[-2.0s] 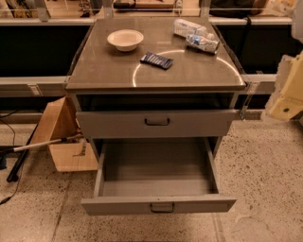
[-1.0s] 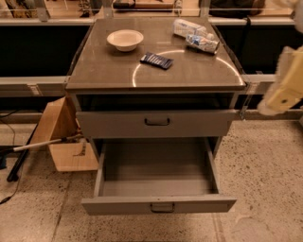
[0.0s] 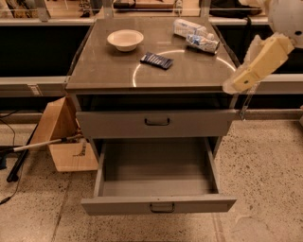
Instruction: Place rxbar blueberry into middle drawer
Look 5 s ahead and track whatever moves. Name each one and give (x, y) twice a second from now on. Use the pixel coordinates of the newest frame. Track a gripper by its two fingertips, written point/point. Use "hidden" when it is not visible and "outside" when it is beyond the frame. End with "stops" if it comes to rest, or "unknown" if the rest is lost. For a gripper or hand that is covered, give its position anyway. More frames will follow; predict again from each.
robot gripper with yellow fingers: (227, 91)/(226, 82) (199, 86)/(199, 78) (185, 82)/(186, 73) (180, 80)/(181, 71) (176, 72)/(176, 62) (176, 67)/(176, 57) (175, 66)/(176, 56) (176, 59)/(176, 50) (176, 48)/(177, 38) (174, 52)/(175, 42) (173, 56)/(172, 46)

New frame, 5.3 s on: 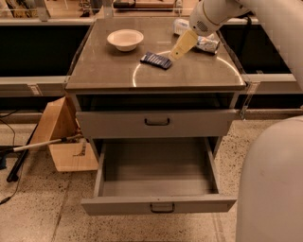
robot gripper with yellow fingers: (171, 59)/(170, 49) (171, 56)/(170, 47) (169, 55)/(169, 46) (166, 59)/(166, 50) (164, 64)/(163, 53) (160, 66)/(160, 54) (153, 68)/(156, 55) (153, 69)/(156, 56) (151, 73)/(156, 55) (149, 77)/(156, 55) (148, 77)/(156, 55)

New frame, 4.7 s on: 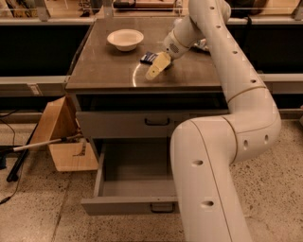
dark blue rxbar blueberry bar: (157, 60) (156, 60) (156, 60) (154, 62) (153, 63) (153, 63) (152, 61) (152, 62) (153, 63) (161, 63) (163, 63)
robot gripper with yellow fingers: (148, 78)/(156, 55) (148, 77)/(156, 55) (148, 76)/(156, 54) (149, 73)/(155, 56) (150, 70)/(154, 56) (151, 66)/(154, 56) (152, 65)/(154, 56) (154, 66)/(154, 56) (155, 69)/(152, 57) (165, 69)/(160, 56) (166, 69)/(160, 56)

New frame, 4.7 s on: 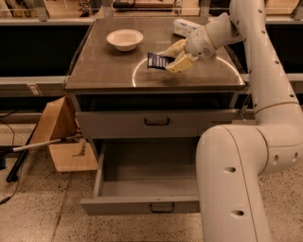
dark blue rxbar blueberry bar: (164, 62) (162, 64) (159, 65) (162, 63) (164, 61) (165, 61) (162, 63) (158, 65) (161, 67) (167, 72) (170, 78)
robot gripper with yellow fingers: (168, 69)/(162, 55) (165, 70)/(159, 56) (162, 71)/(155, 57) (165, 70)/(159, 55) (167, 68)/(163, 53) (168, 67)/(164, 52) (165, 69)/(161, 55) (161, 70)/(158, 56) (164, 73)/(161, 59) (170, 77)/(168, 63) (172, 85)/(171, 68)

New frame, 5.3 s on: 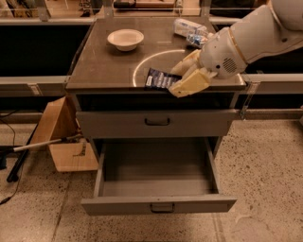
dark blue rxbar blueberry bar: (170, 82) (172, 87) (174, 92) (171, 107) (170, 122) (169, 136) (169, 147) (169, 155) (169, 162) (168, 166) (168, 167)
robot gripper with yellow fingers: (171, 91)/(172, 72) (172, 96)/(174, 78) (172, 101)/(175, 83) (169, 115)/(173, 98) (168, 130)/(173, 113) (167, 144)/(172, 128) (166, 155)/(171, 138) (166, 163)/(172, 147) (166, 169)/(172, 155) (166, 173)/(172, 159) (165, 173)/(171, 160)

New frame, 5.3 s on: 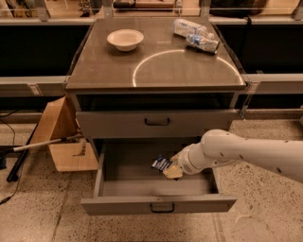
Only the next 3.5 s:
dark blue rxbar blueberry bar: (167, 167) (167, 167) (167, 170) (167, 174) (167, 177) (167, 180) (168, 184) (169, 188)
robot gripper with yellow fingers: (165, 173)/(171, 160) (164, 172)/(171, 161) (164, 175)/(170, 164) (164, 178)/(170, 168) (164, 182)/(170, 172) (164, 184)/(170, 174) (161, 188)/(169, 173) (159, 192)/(168, 173)

